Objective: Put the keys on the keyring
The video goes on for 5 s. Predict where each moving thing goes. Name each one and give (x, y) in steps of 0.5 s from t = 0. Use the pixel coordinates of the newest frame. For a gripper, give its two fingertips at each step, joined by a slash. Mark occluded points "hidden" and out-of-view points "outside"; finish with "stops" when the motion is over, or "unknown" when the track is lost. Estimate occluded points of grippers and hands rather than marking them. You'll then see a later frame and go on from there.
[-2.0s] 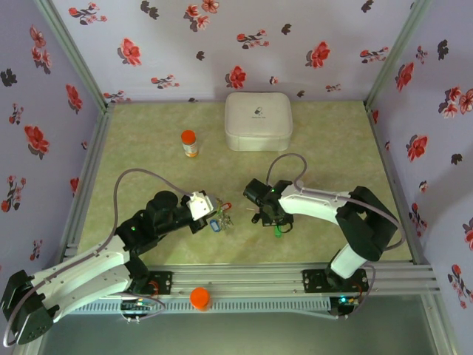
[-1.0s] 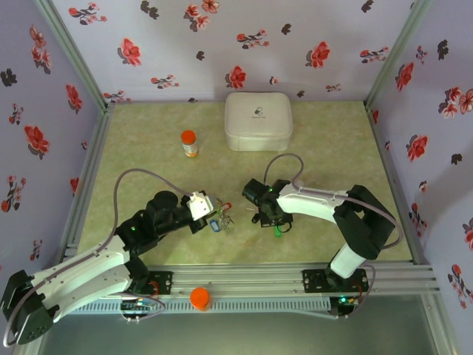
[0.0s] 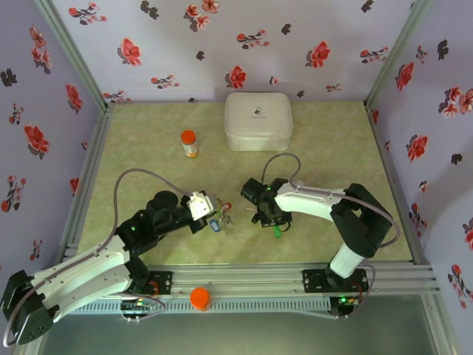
key with green tag: (276, 228) (276, 228) (276, 228) (271, 225) (259, 217) (246, 210) (238, 206) (236, 206) stops
robot's left gripper: (219, 204)/(219, 204) (219, 204)/(219, 204) (219, 204)/(219, 204) (219, 204)/(219, 204) (219, 200)/(219, 200) (225, 200)/(225, 200) stops
robot's right gripper: (275, 221)/(277, 220) (275, 220)/(277, 220) (275, 222)/(276, 221) (275, 212)/(275, 212) (259, 186)/(259, 186) (240, 194)/(240, 194) (236, 200)/(237, 200) (233, 200)/(233, 200) (233, 198)/(233, 198) stops

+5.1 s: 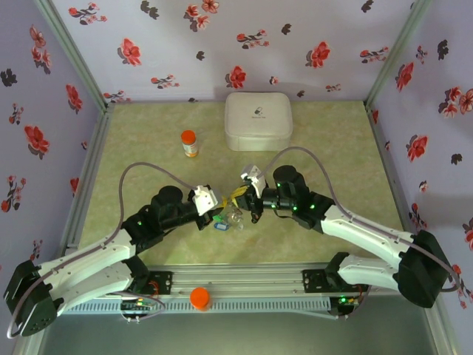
key with green tag: (235, 203) (234, 202) (234, 201) (234, 201) (234, 201) (240, 203) (254, 210) (268, 230) (268, 235) stops
robot's left gripper: (227, 201)/(227, 201) (227, 200)/(227, 200) (226, 200)/(226, 200) (226, 200)/(226, 200) (226, 201)/(226, 201) (226, 191)/(226, 191) (221, 189)/(221, 189) (218, 191)/(218, 191) stops
robot's right gripper: (233, 195)/(233, 195) (232, 194)/(232, 193) (231, 193)/(231, 193) (231, 193)/(231, 193) (232, 194)/(232, 194) (234, 196)/(234, 196) (249, 196)/(249, 196) (276, 224)/(276, 224) (271, 226)/(271, 226) (263, 226)/(273, 225) (266, 228)/(275, 227)

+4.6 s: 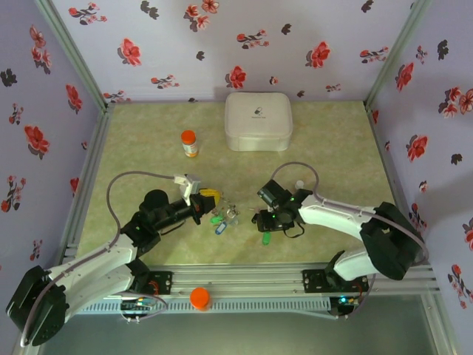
key with green tag: (266, 235) (266, 236) (266, 236) (266, 236) (266, 229) (262, 215) (247, 206) (241, 206) (237, 208) (234, 210) (233, 210)
robot's left gripper: (220, 193)/(220, 193) (220, 194)/(220, 194) (220, 194)/(220, 194) (219, 194)/(219, 194) (219, 194)/(219, 194) (221, 198)/(221, 198) (225, 200)/(225, 200) (229, 202)/(229, 202) stops
robot's right gripper: (263, 226)/(273, 225) (266, 229)/(275, 229) (267, 230)/(273, 230) (268, 230)/(270, 229) (267, 228)/(268, 228) (260, 204)/(260, 204) (243, 196)/(243, 196) (237, 201)/(237, 201) stops

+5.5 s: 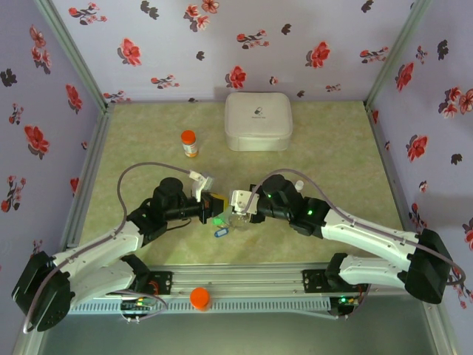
keyring with tagged keys: (231, 219) (231, 219) (229, 220) (228, 221) (233, 224) (232, 228) stops
key with green tag: (232, 211) (232, 211) (231, 212) (233, 212) (233, 213) (232, 218) stops
robot's left gripper: (229, 202)/(229, 202) (229, 202)/(229, 202) (230, 202)/(230, 202) (228, 204)/(228, 204) (230, 207)/(230, 207) (231, 211)/(231, 211) (232, 211)/(232, 211) (231, 202)/(233, 210) (229, 211)/(231, 217) (231, 213)/(232, 217) (231, 215)/(231, 215)
robot's right gripper: (235, 200)/(235, 199) (235, 201)/(235, 200) (235, 206)/(235, 206) (242, 208)/(243, 203) (237, 203)/(238, 198) (236, 212)/(237, 205) (235, 211)/(235, 208) (236, 212)/(236, 212) (236, 212)/(236, 212) (234, 215)/(234, 215) (240, 212)/(243, 199)

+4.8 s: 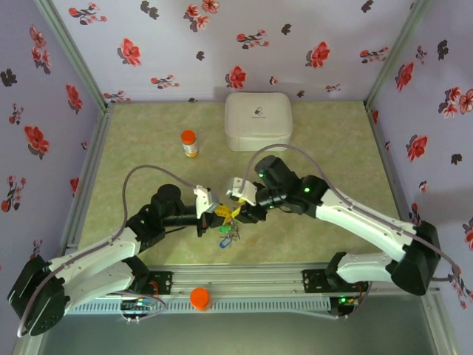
robot's right gripper: (234, 214)/(235, 204) (238, 215)/(241, 205) (236, 211)/(237, 206) (235, 211)/(235, 211) (245, 204)/(248, 195) (236, 210)/(237, 205) (235, 211)/(235, 211) (236, 211)/(236, 211) (238, 214)/(238, 207) (241, 214)/(242, 204) (235, 207)/(235, 204)

